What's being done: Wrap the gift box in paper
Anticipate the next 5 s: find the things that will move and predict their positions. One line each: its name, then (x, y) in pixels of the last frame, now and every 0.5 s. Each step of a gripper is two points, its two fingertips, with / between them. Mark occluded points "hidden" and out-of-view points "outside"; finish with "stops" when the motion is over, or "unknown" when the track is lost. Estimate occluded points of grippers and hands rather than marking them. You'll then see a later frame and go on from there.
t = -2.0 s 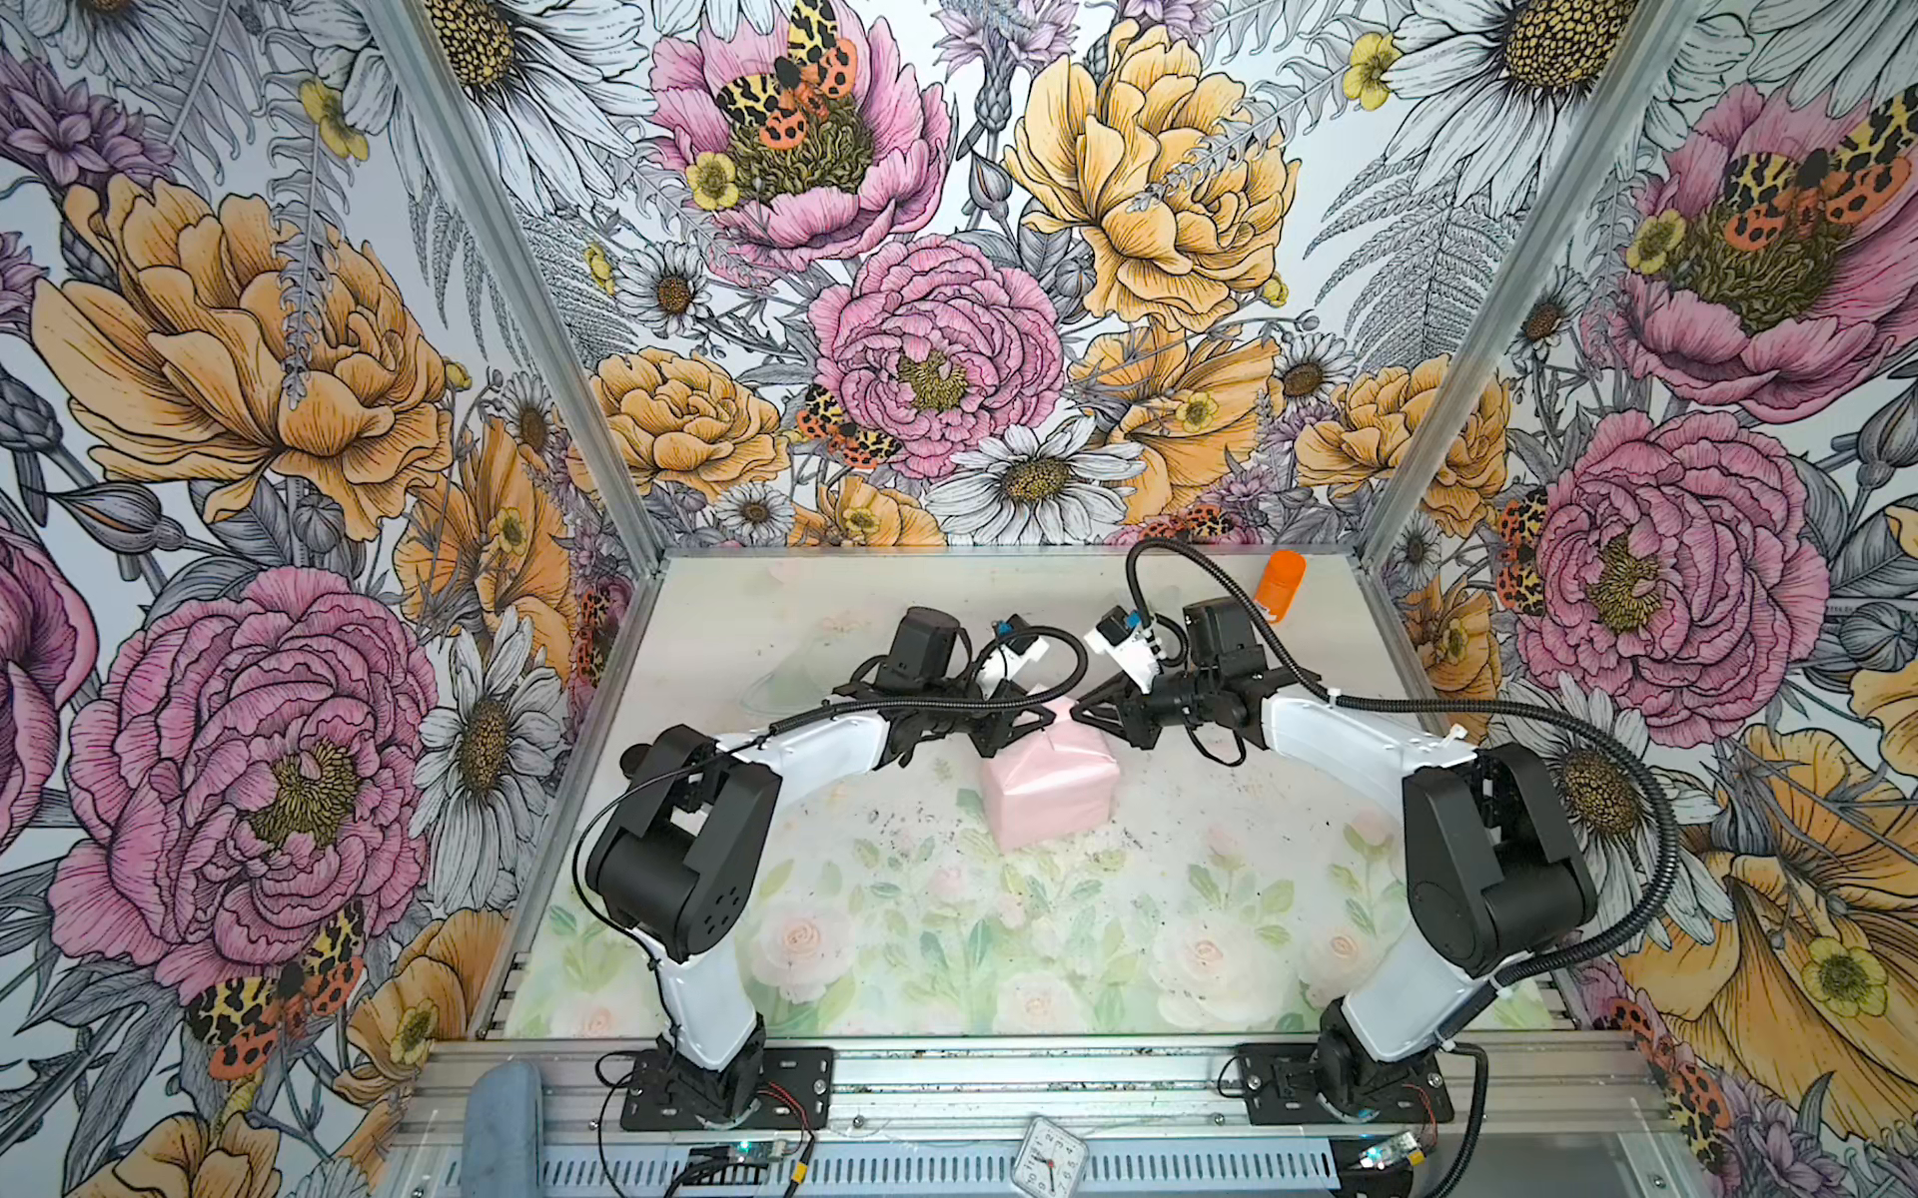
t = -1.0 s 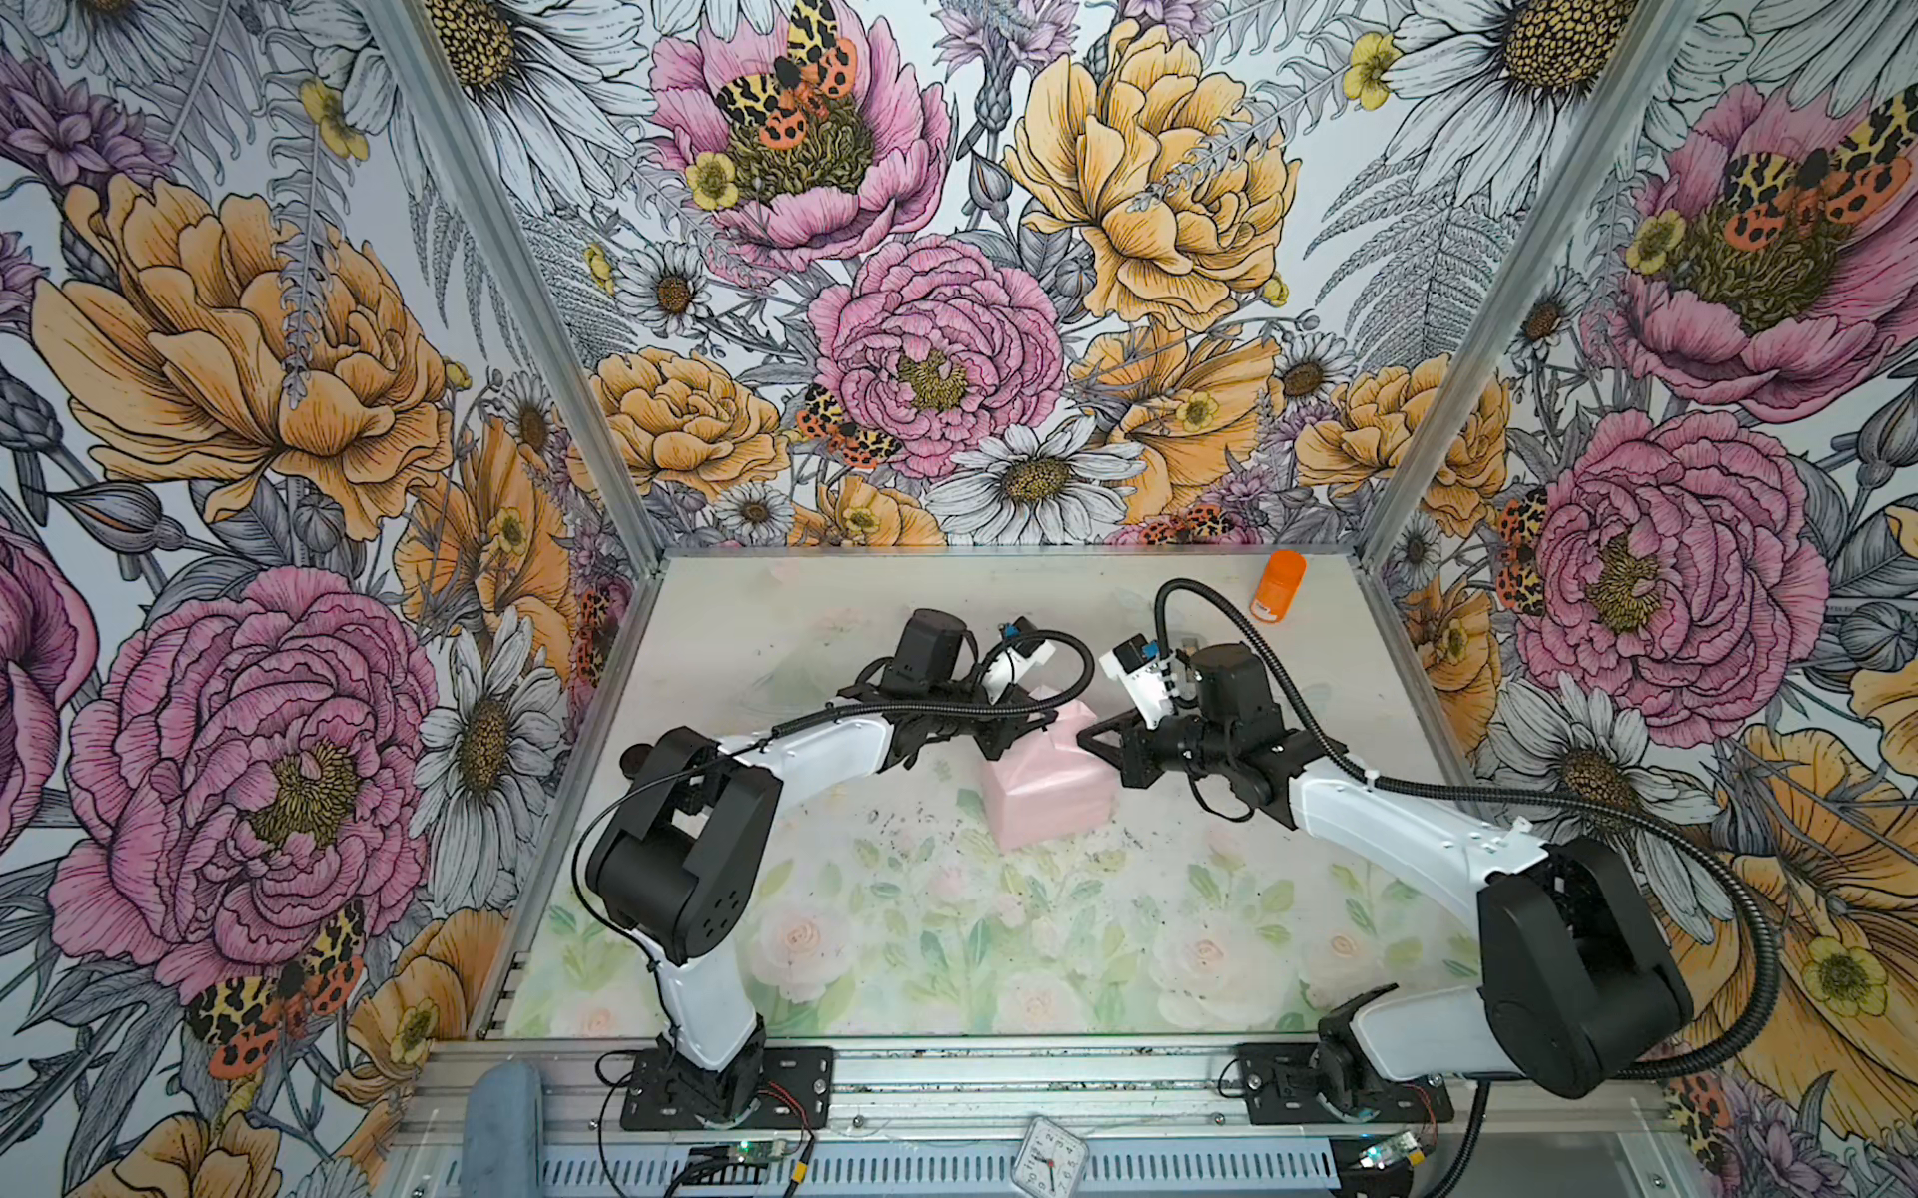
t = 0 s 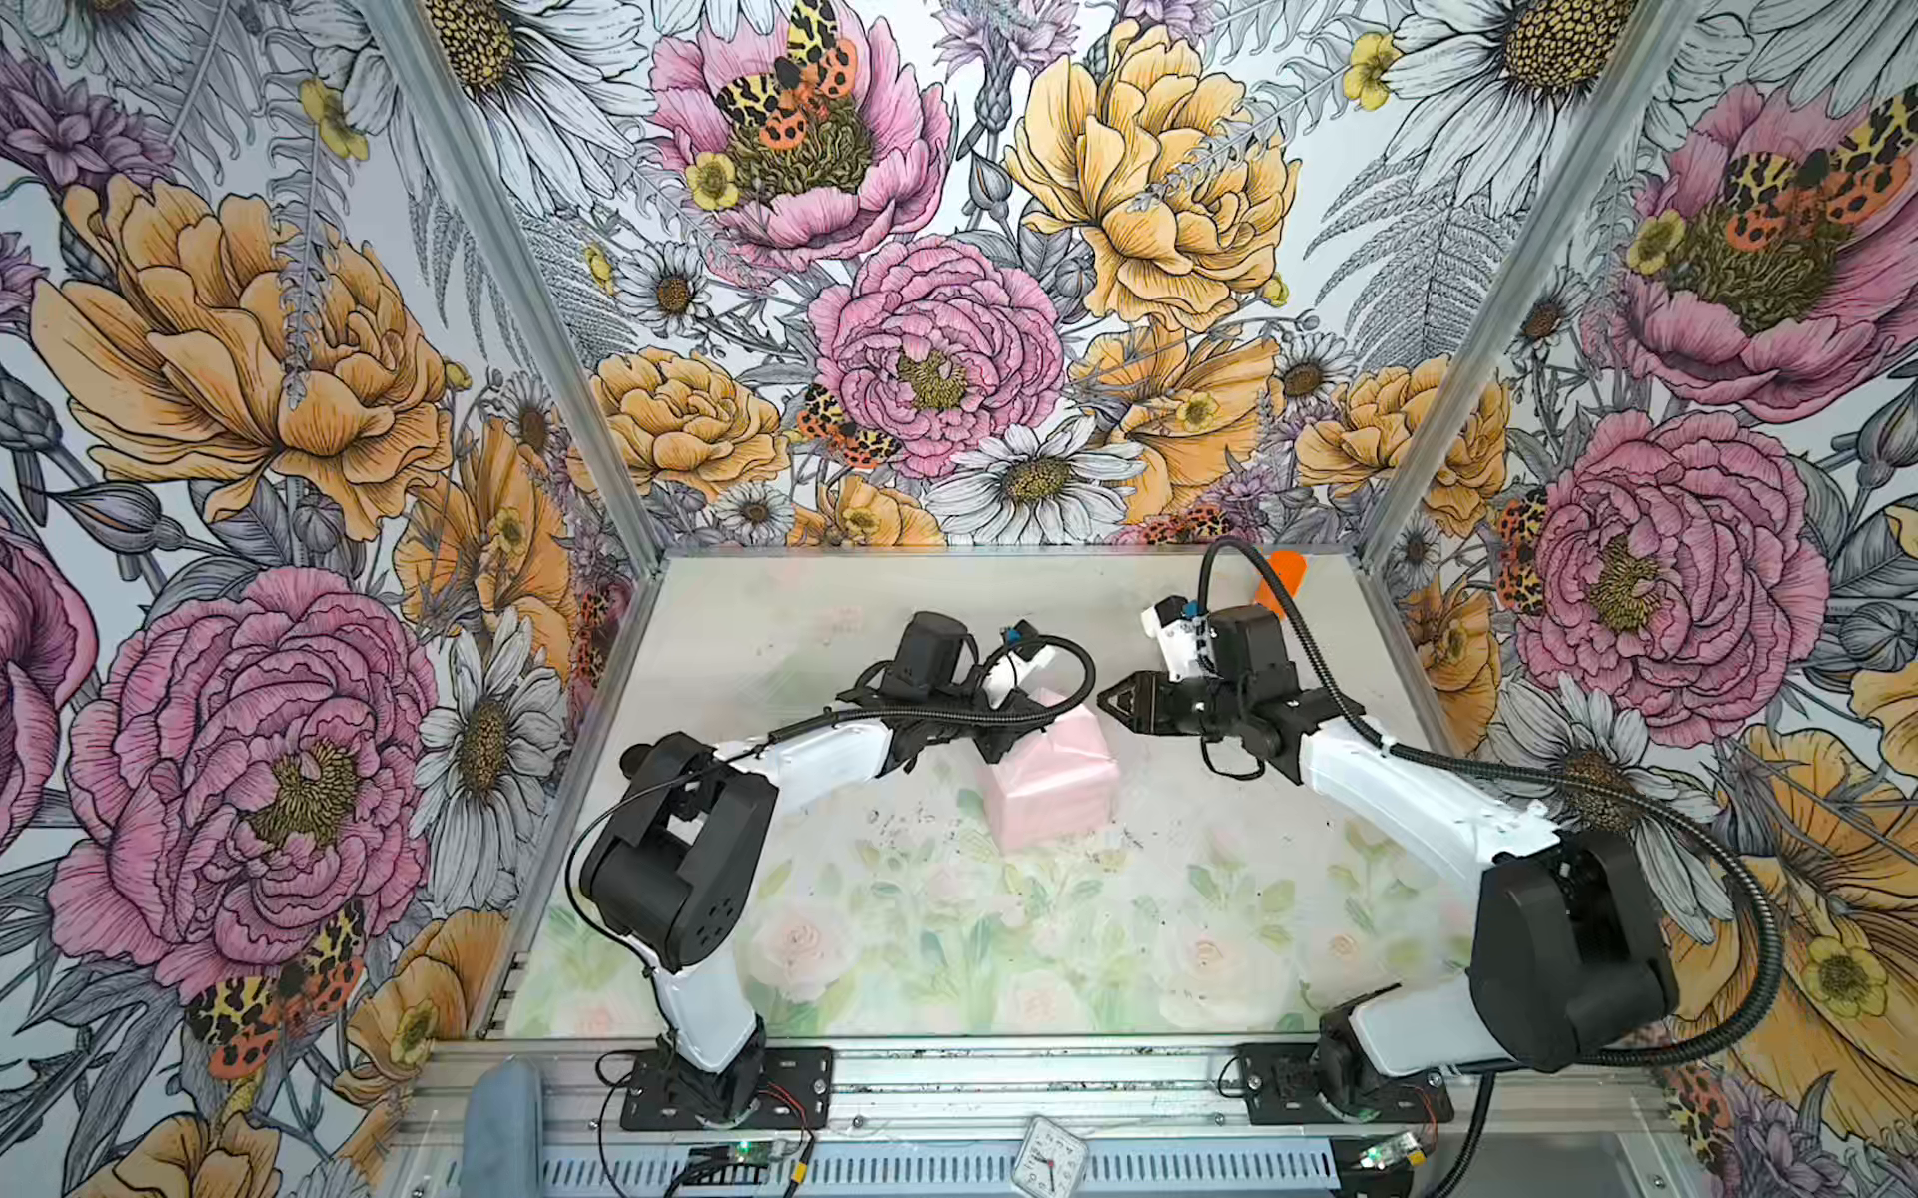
robot's right gripper: (1099, 699)/(1118, 701) (1090, 720)/(1098, 721) (1102, 699)/(1121, 688) (1110, 697)/(1120, 680) (1102, 710)/(1106, 689) (1099, 717)/(1101, 695) (1088, 723)/(1089, 705) (1088, 720)/(1088, 720) (1085, 724)/(1085, 724) (1104, 738)/(1104, 723) (1095, 758)/(1097, 754)

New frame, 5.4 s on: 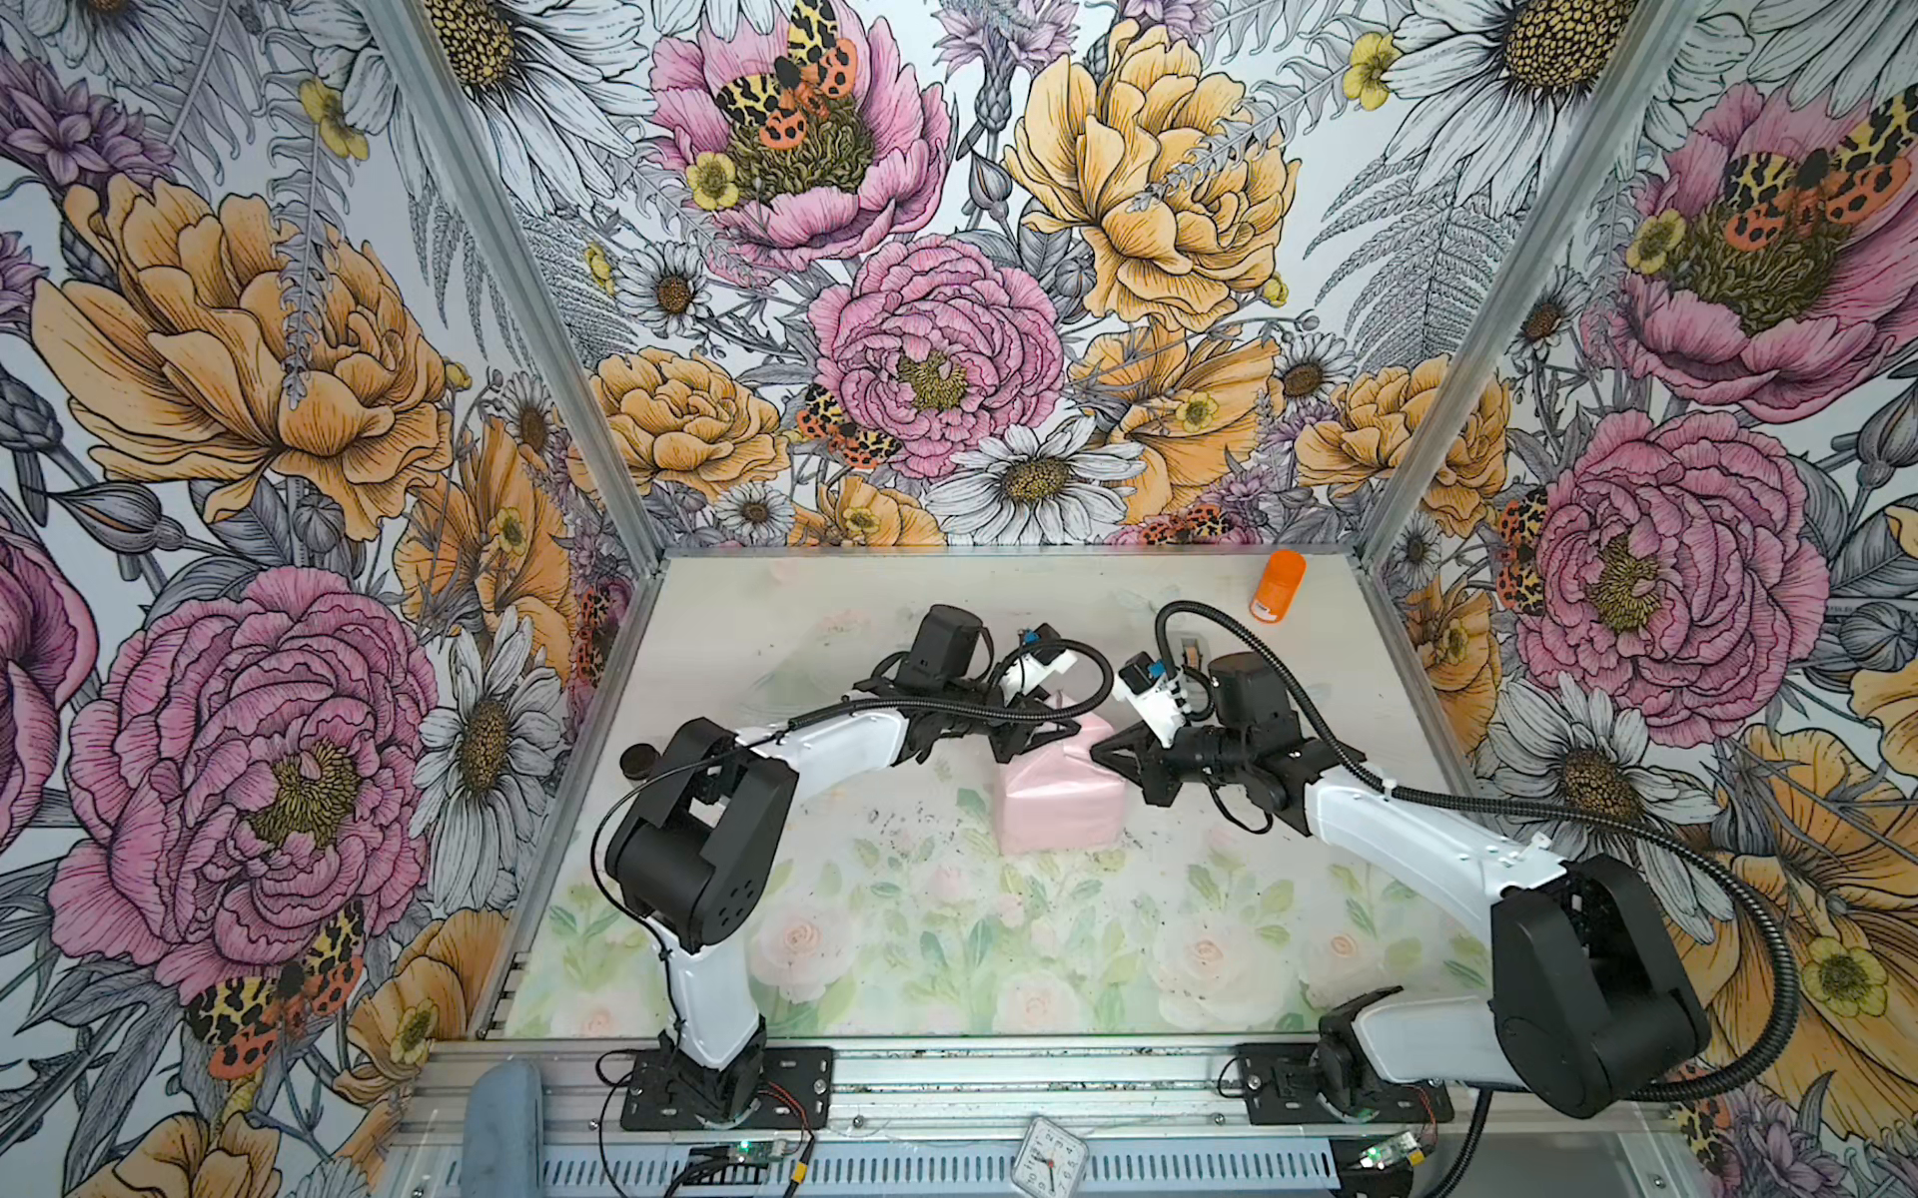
robot's left gripper: (1074, 719)/(1078, 730) (1080, 716)/(1080, 716) (1067, 673)/(1079, 694) (1013, 642)/(1032, 656) (1041, 679)/(1055, 692) (1049, 683)/(1061, 700) (1053, 706)/(1064, 723) (1049, 723)/(1061, 742) (1044, 726)/(1056, 747) (1019, 727)/(1036, 749) (1013, 699)/(1037, 720)
robot's right gripper: (1092, 754)/(1093, 752) (1090, 756)/(1091, 754) (1090, 756)/(1091, 755) (1090, 756)/(1091, 755) (1089, 757)/(1090, 756) (1089, 757)/(1090, 755) (1089, 757)/(1090, 755) (1102, 737)/(1129, 714) (1083, 745)/(1122, 730) (1082, 757)/(1118, 743) (1081, 758)/(1115, 745)

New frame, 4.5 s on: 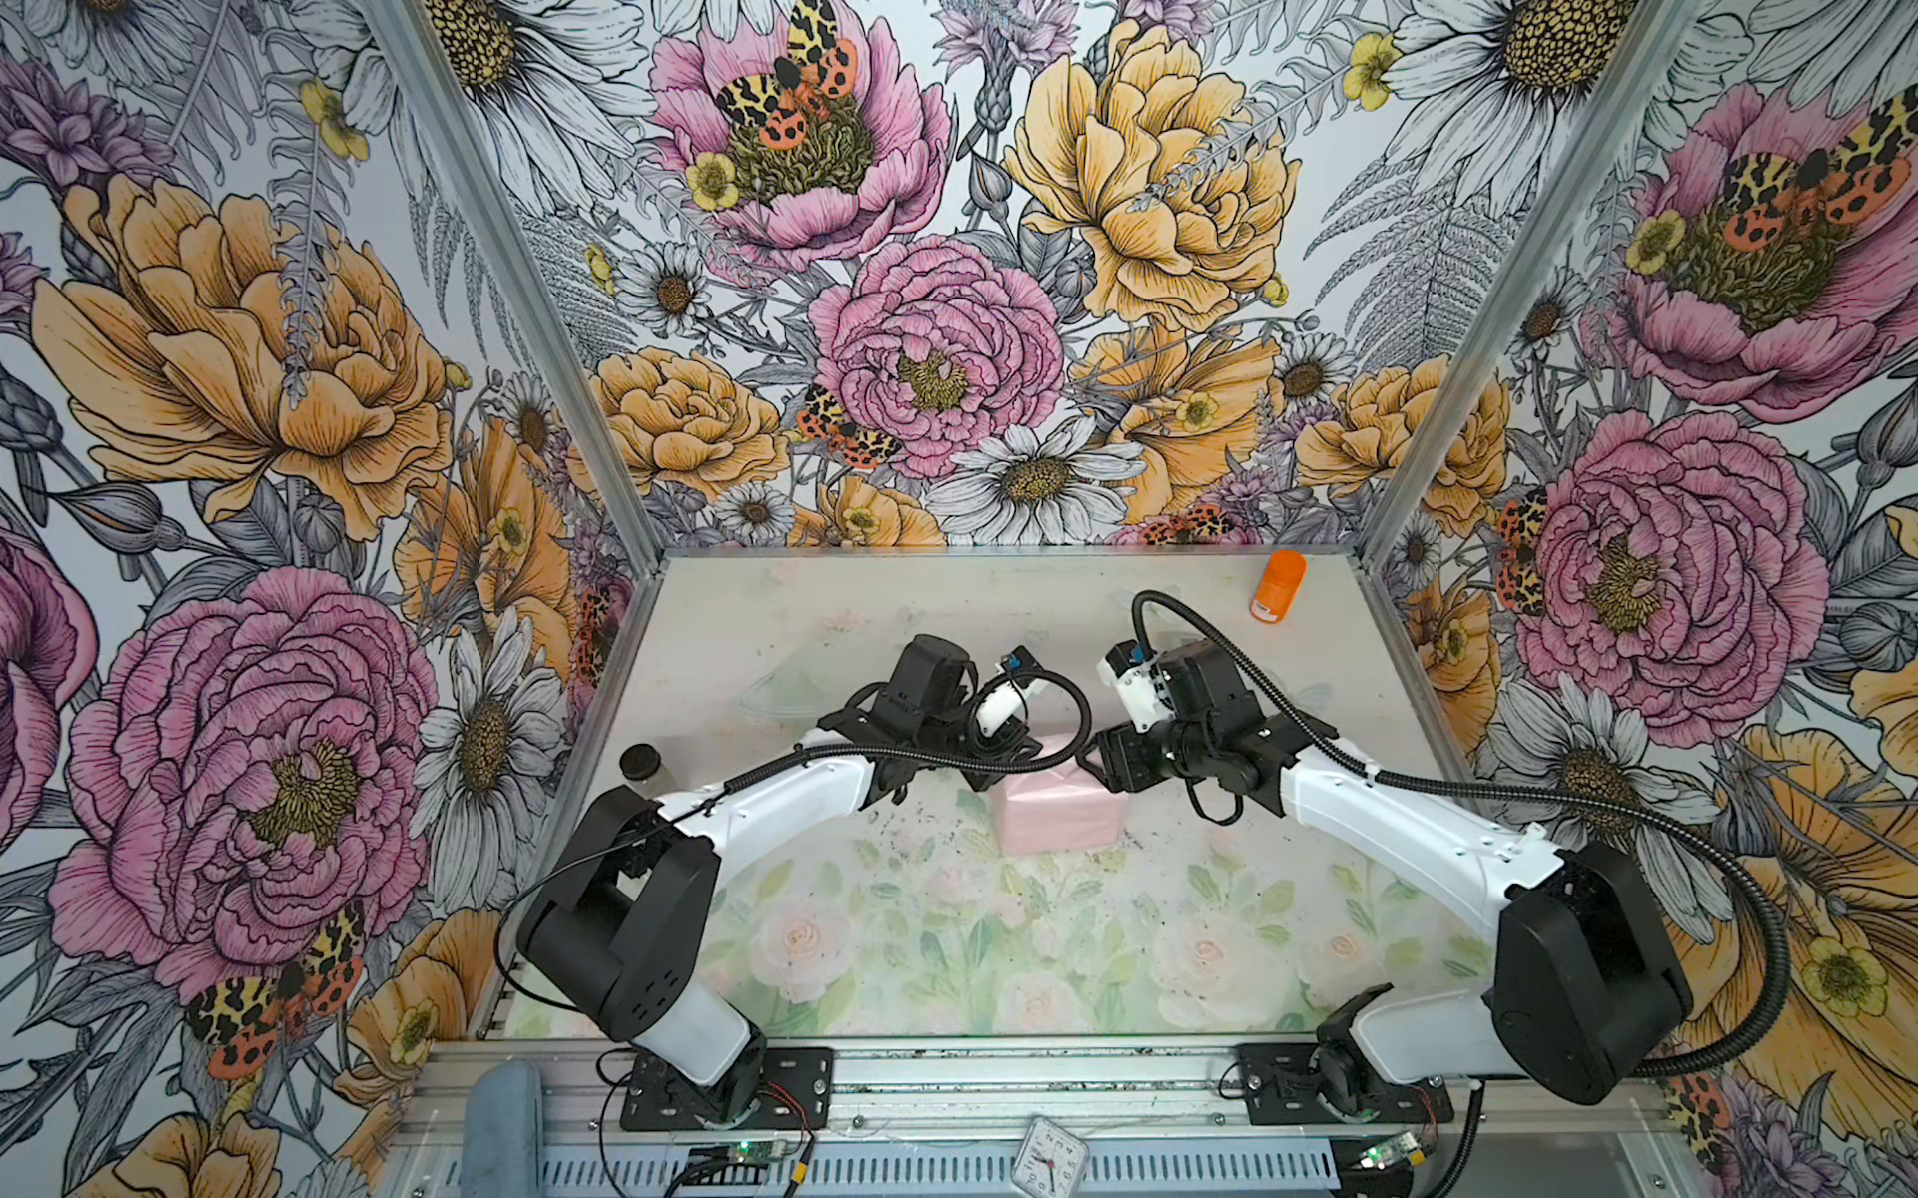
pink wrapped gift box: (1058, 791) (1058, 791) (1058, 791) (1059, 791) (1061, 791) (1046, 788) (1025, 779) stops
robot's left gripper: (1019, 727)/(1035, 749) (1013, 699)/(1037, 720) (1033, 733)/(1054, 747) (1034, 734)/(1053, 748) (1037, 738)/(1057, 752) (1024, 750)/(1047, 762) (995, 744)/(1020, 752) (995, 740)/(1020, 748) (994, 739)/(1020, 745) (971, 734)/(999, 726) (992, 743)/(1011, 736)
robot's right gripper: (1082, 757)/(1118, 743) (1081, 758)/(1115, 745) (1079, 759)/(1113, 746) (1130, 771)/(1155, 763) (1095, 848)/(1114, 845) (1084, 799)/(1097, 798) (1073, 726)/(1098, 726) (1051, 737)/(1082, 744) (1041, 752)/(1064, 757) (1039, 744)/(1054, 747) (1038, 744)/(1052, 747)

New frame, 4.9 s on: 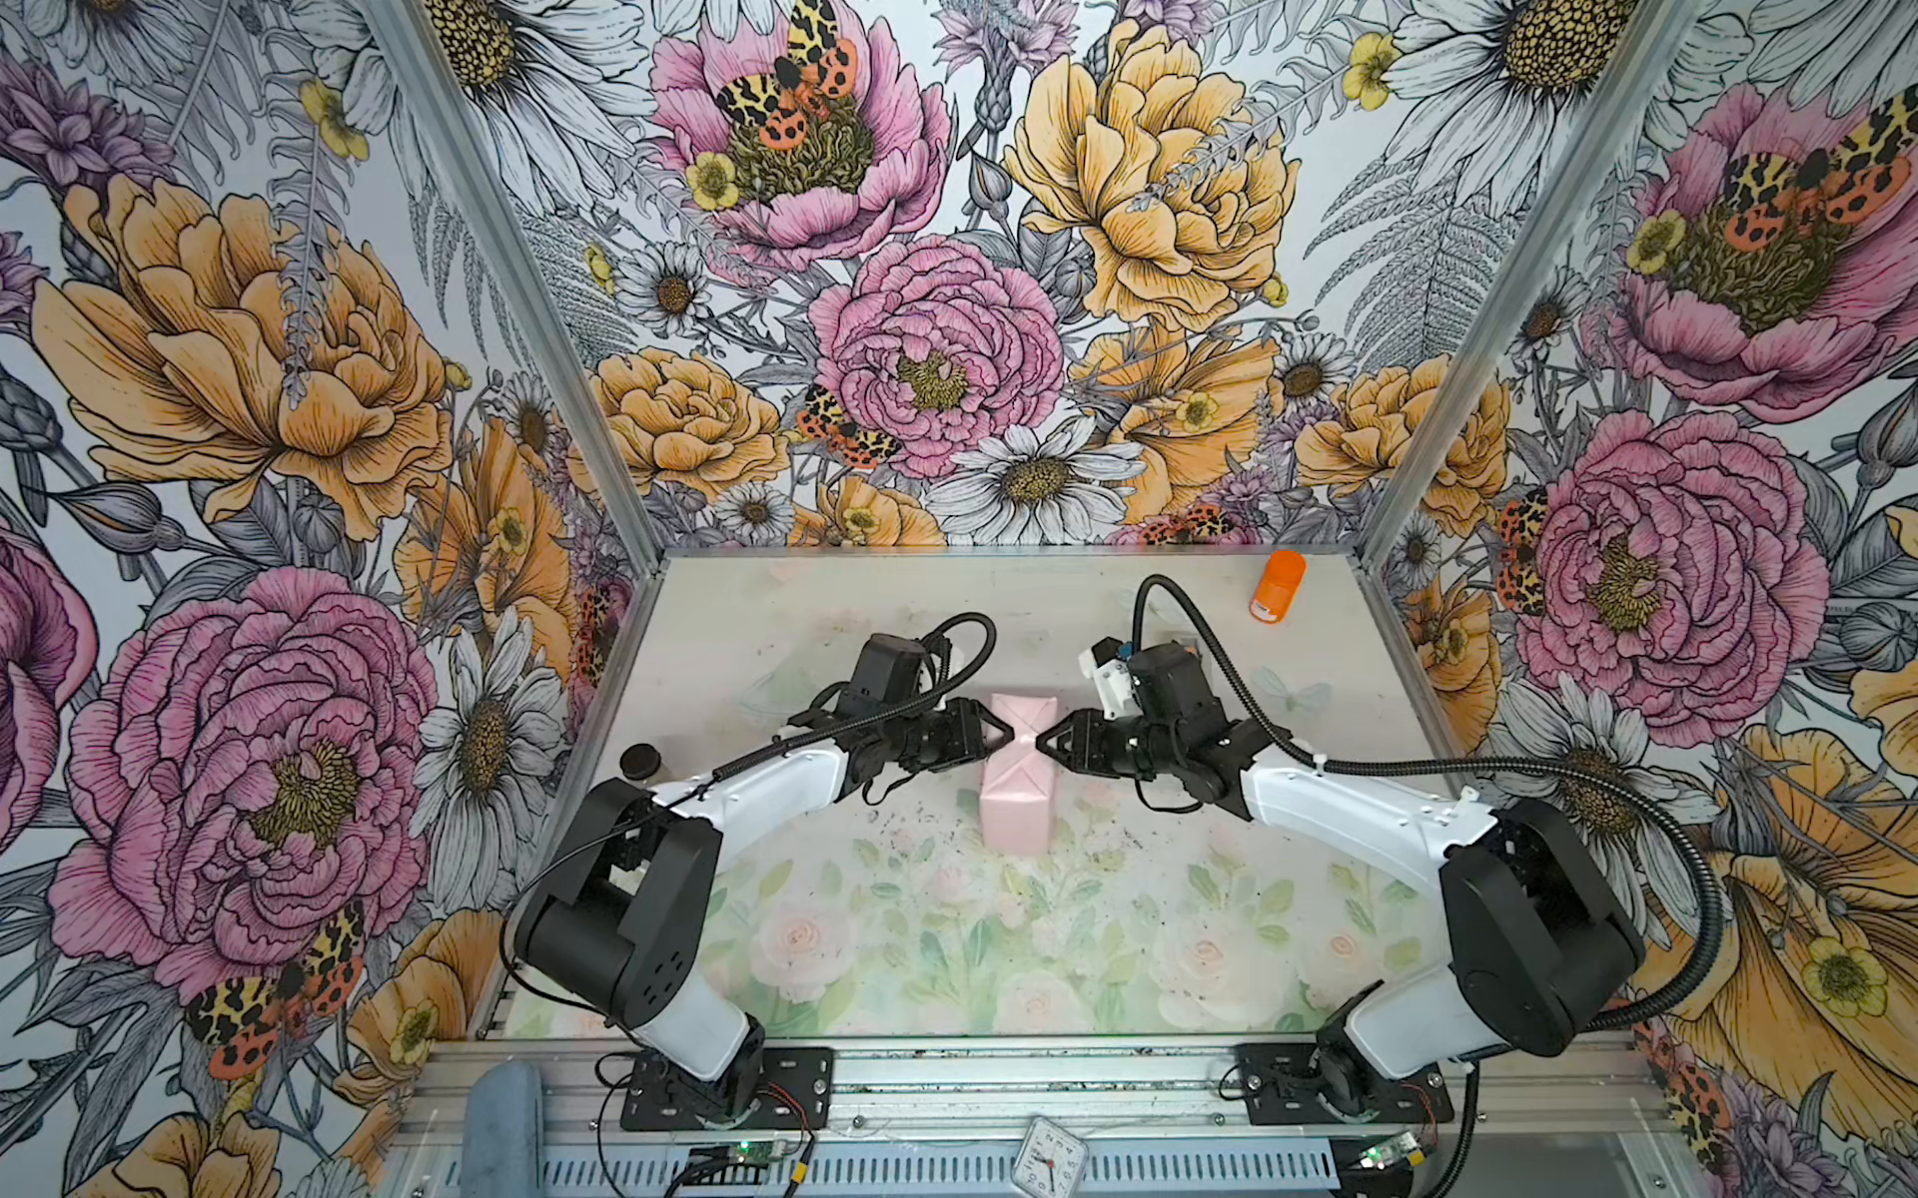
robot's right gripper: (1038, 744)/(1052, 747) (1061, 739)/(1080, 743) (1169, 690)/(1184, 695) (1206, 677)/(1217, 683) (1200, 669)/(1209, 674) (1193, 678)/(1201, 684) (1188, 681)/(1193, 684) (1188, 684)/(1189, 685) (1191, 685)/(1192, 685) (1197, 679)/(1197, 679) (1201, 701)/(1201, 701)

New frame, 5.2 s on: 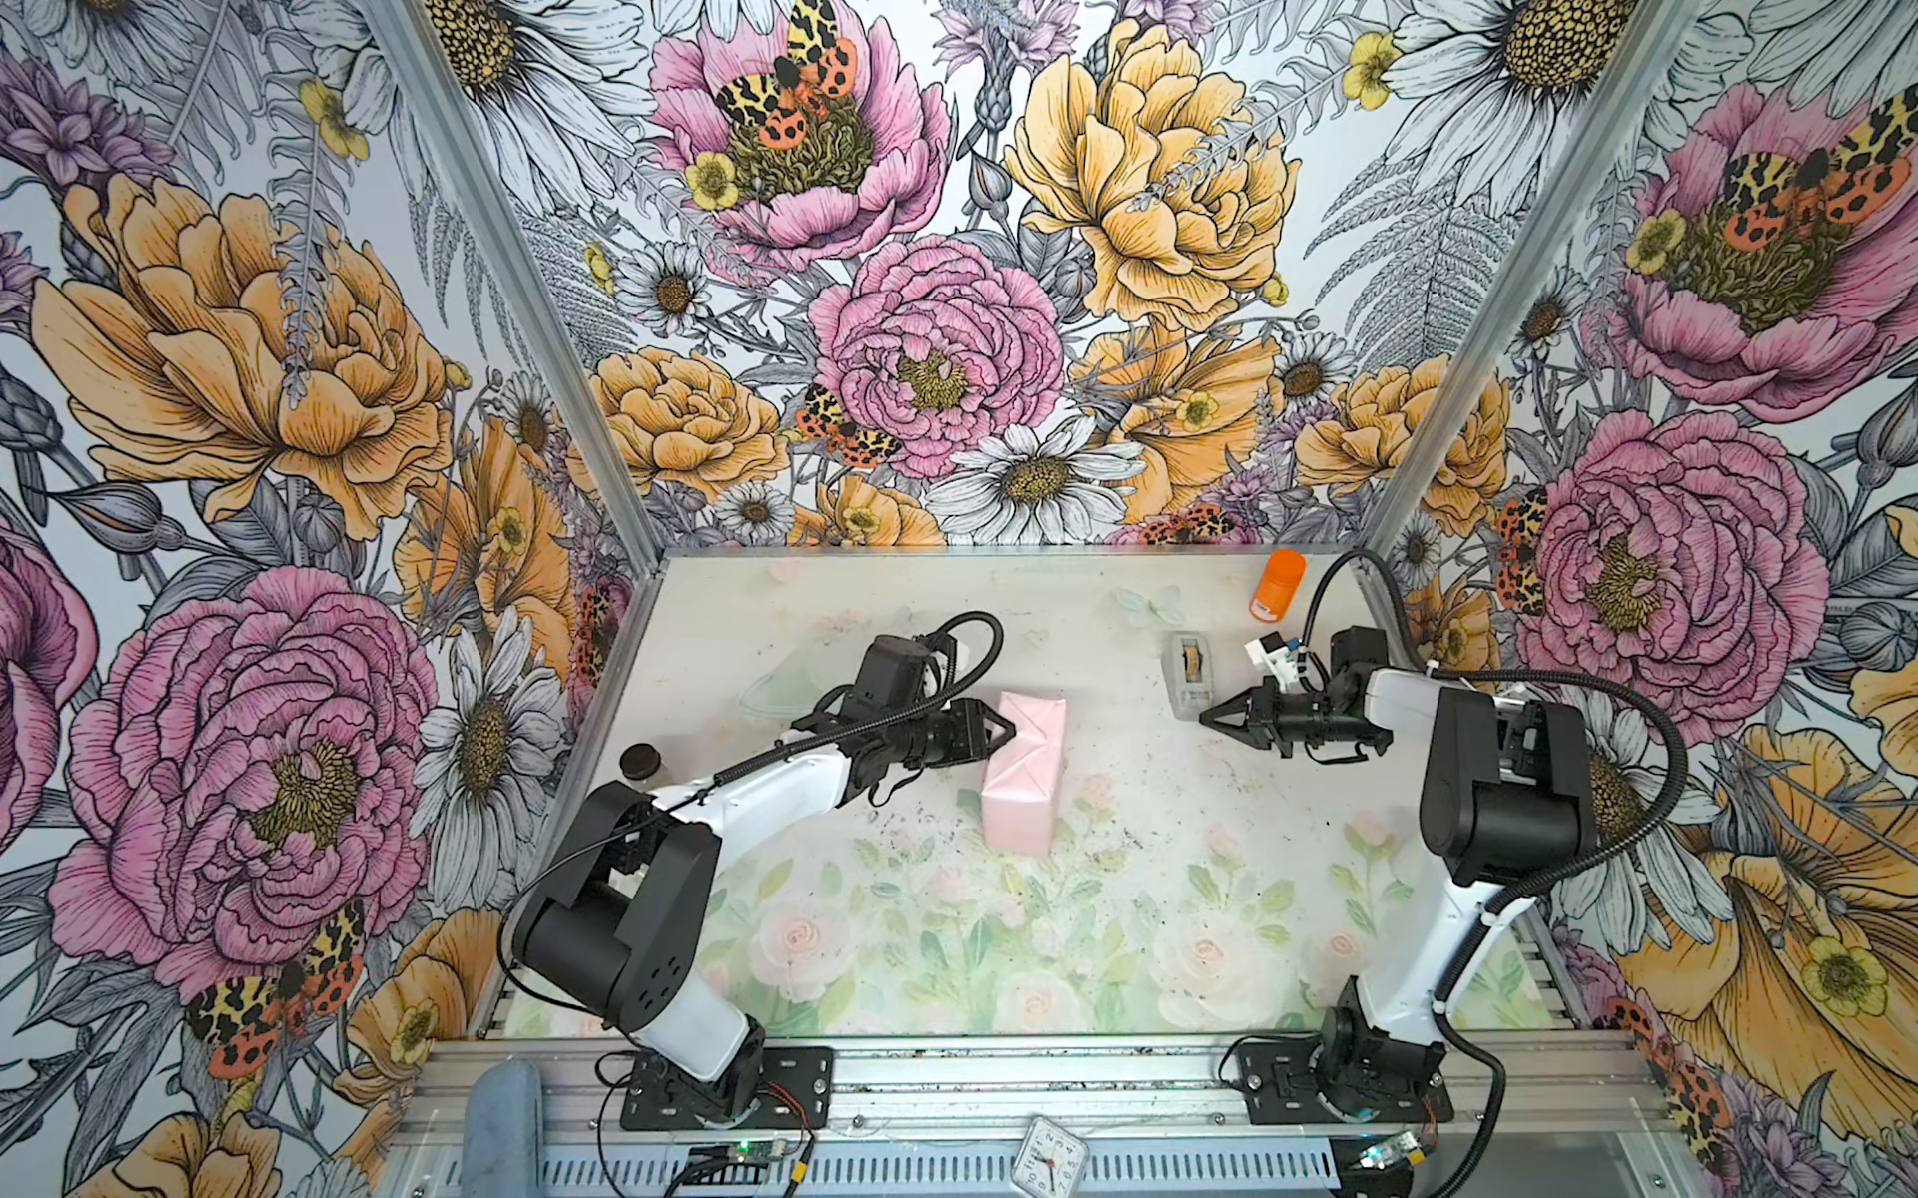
robot's right gripper: (1200, 720)/(1201, 720) (1196, 735)/(1196, 735) (1200, 738)/(1200, 738) (1207, 735)/(1208, 736) (1218, 736)/(1218, 736) (1191, 686)/(1191, 686) (1114, 675)/(1114, 675) (1061, 705)/(1061, 705) (1041, 741)/(1041, 741) (1042, 763)/(1043, 763) (1055, 759)/(1055, 759)

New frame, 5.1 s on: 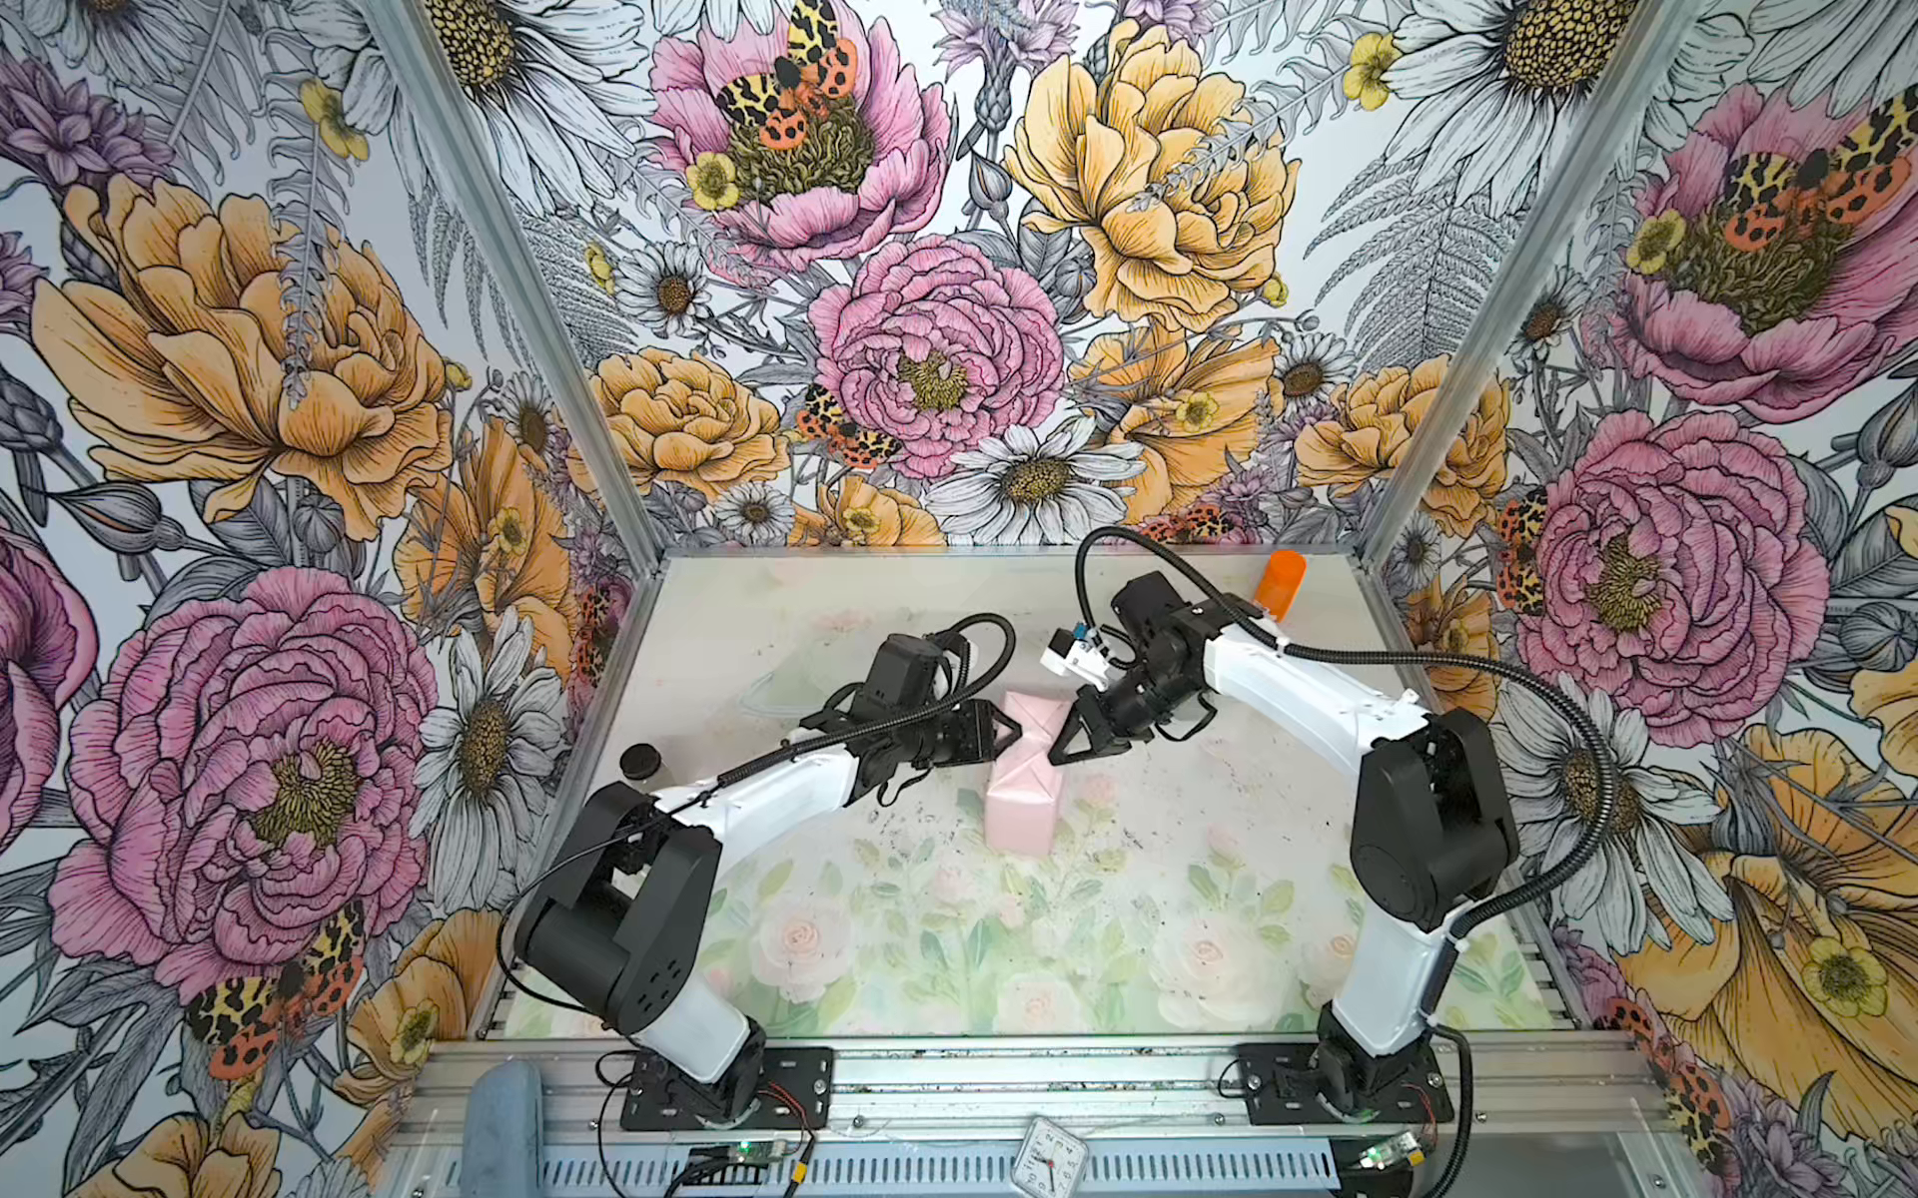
robot's left gripper: (999, 738)/(1020, 735) (1000, 737)/(1021, 735) (1004, 723)/(1017, 722) (1044, 720)/(1051, 720) stops

